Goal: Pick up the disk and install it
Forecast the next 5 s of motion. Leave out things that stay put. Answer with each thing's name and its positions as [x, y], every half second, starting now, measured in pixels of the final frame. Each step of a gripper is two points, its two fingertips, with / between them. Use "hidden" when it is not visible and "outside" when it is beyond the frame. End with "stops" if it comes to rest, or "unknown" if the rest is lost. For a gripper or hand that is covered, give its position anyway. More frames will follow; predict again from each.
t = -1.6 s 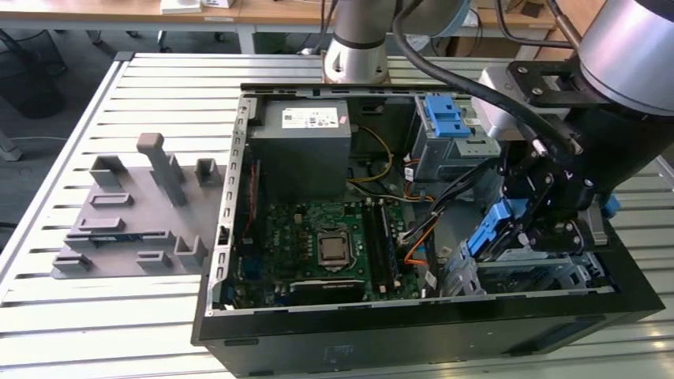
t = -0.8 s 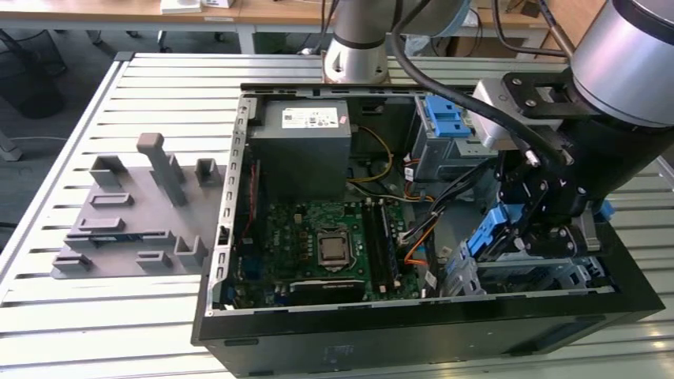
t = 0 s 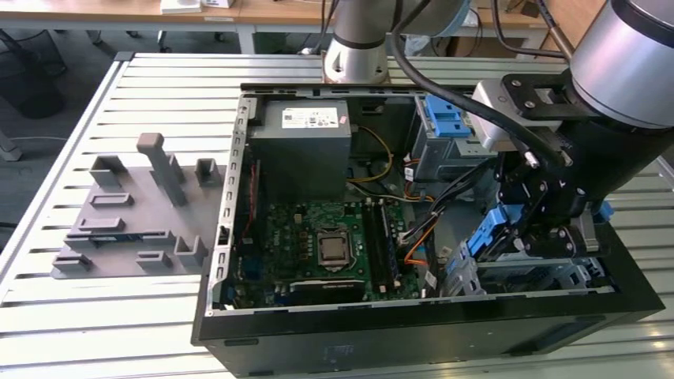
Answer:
hard disk in blue caddy: [526, 240] [524, 242] [523, 244] [519, 248] [515, 253] [511, 258] stops
gripper: [499, 224]/[509, 247] [498, 225]/[508, 249] [496, 227]/[506, 251] [495, 228]/[505, 252] [495, 225]/[506, 255] [495, 226]/[506, 255] [498, 235]/[502, 246] [500, 240]/[500, 240] stops

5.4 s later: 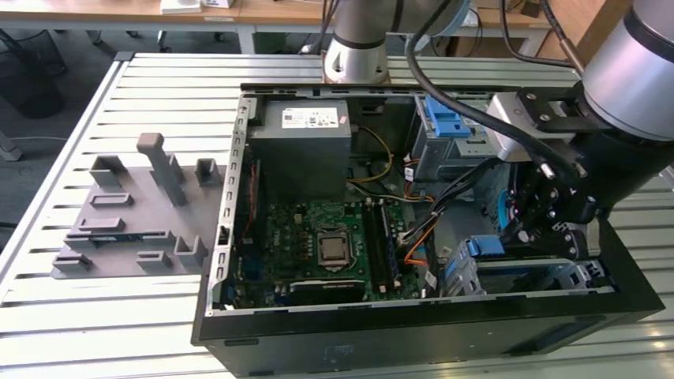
gripper: [511, 239]/[511, 240] [533, 238]/[533, 239] [549, 233]/[550, 234] [554, 223]/[555, 223] [556, 211]/[556, 212] [553, 202]/[553, 202] [550, 199]/[551, 199] [550, 197]/[550, 198] [545, 192]/[551, 203] [543, 193]/[549, 204] [541, 196]/[547, 207]

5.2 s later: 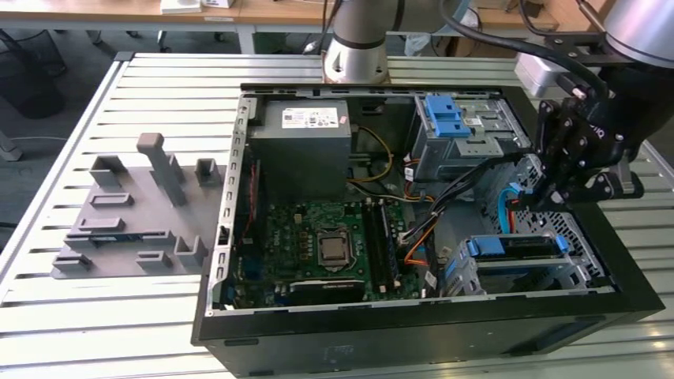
gripper: [541, 197]/[547, 208] [540, 200]/[546, 210] [541, 200]/[547, 210] [540, 194]/[549, 209] [539, 194]/[548, 209] [539, 197]/[548, 212] [537, 199]/[546, 214] [540, 204]/[543, 209] [537, 202]/[539, 207] [537, 209]/[540, 214] [539, 217]/[542, 222]

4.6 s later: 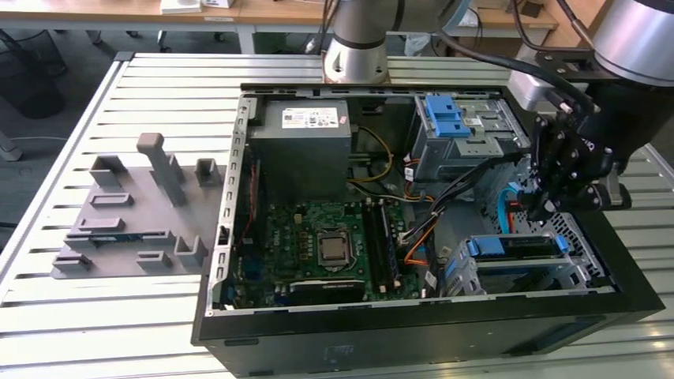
gripper: [538, 211]/[540, 215] [539, 218]/[541, 223] [536, 219]/[539, 225] [535, 224]/[537, 230] [535, 227]/[538, 232] [537, 230]/[539, 235] stops

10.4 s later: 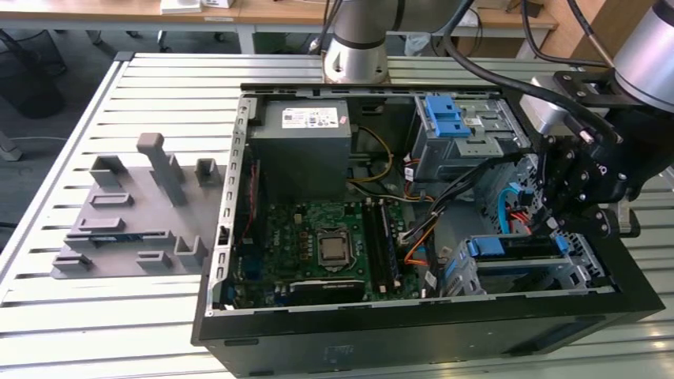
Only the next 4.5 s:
gripper: [541, 229]/[541, 230] [541, 229]/[541, 230] [541, 229]/[541, 230] [540, 229]/[540, 230] [535, 230]/[535, 230] [531, 229]/[531, 230] [538, 220]/[539, 220] [537, 217]/[537, 217] [533, 215]/[533, 215] [538, 206]/[538, 207]

